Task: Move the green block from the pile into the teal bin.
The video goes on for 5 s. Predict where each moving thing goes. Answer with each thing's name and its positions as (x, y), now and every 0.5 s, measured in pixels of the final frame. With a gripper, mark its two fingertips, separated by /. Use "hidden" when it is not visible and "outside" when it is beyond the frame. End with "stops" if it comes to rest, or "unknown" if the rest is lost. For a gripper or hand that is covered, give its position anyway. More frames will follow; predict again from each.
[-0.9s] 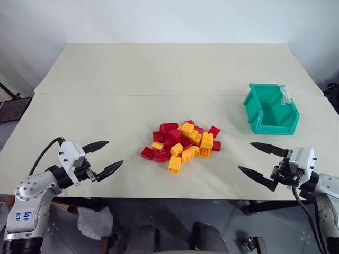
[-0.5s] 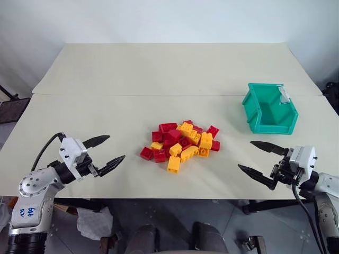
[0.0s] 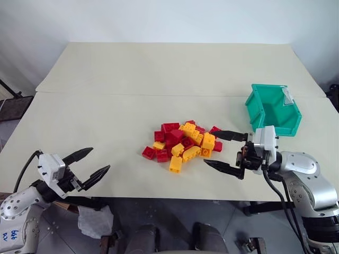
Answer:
green block: hidden hidden hidden (177, 133) (177, 134) (177, 134) (173, 133) (170, 132) (168, 131) (217, 104) (279, 98)
yellow block: (176, 165) (174, 165) (172, 165) (170, 166) (168, 172) (166, 177) (164, 177) (164, 177) (163, 177) (170, 176) (165, 176)
small yellow block: (177, 150) (176, 150) (173, 150) (166, 150) (160, 155) (155, 160) (154, 160) (153, 160) (151, 160) (159, 159) (155, 159)
long red block: (170, 128) (168, 128) (165, 128) (162, 125) (162, 125) (161, 125) (159, 126) (158, 123) (157, 123) (165, 121) (158, 121)
red block: (162, 156) (160, 156) (158, 156) (155, 158) (148, 162) (142, 166) (140, 167) (139, 167) (139, 167) (147, 166) (141, 166)
red block: (149, 153) (147, 153) (145, 154) (143, 154) (142, 154) (141, 154) (139, 155) (138, 155) (137, 155) (145, 153) (140, 154)
left gripper: (93, 148)/(110, 165) (107, 151)/(122, 172) (115, 150)/(129, 171) (118, 148)/(132, 168) (118, 149)/(133, 169) (119, 150)/(133, 170) (120, 150)/(135, 170) (120, 149)/(135, 169) (120, 149)/(134, 169) (137, 135)/(148, 161) (162, 134)/(171, 162)
right gripper: (211, 133)/(203, 160) (196, 155)/(194, 161) (181, 145)/(181, 147) (179, 126)/(179, 128) (177, 124)/(176, 129) (178, 124)/(177, 135) (176, 121)/(171, 141) (174, 125)/(173, 137) (172, 124)/(171, 135) (225, 100)/(219, 111) (288, 98)/(277, 104)

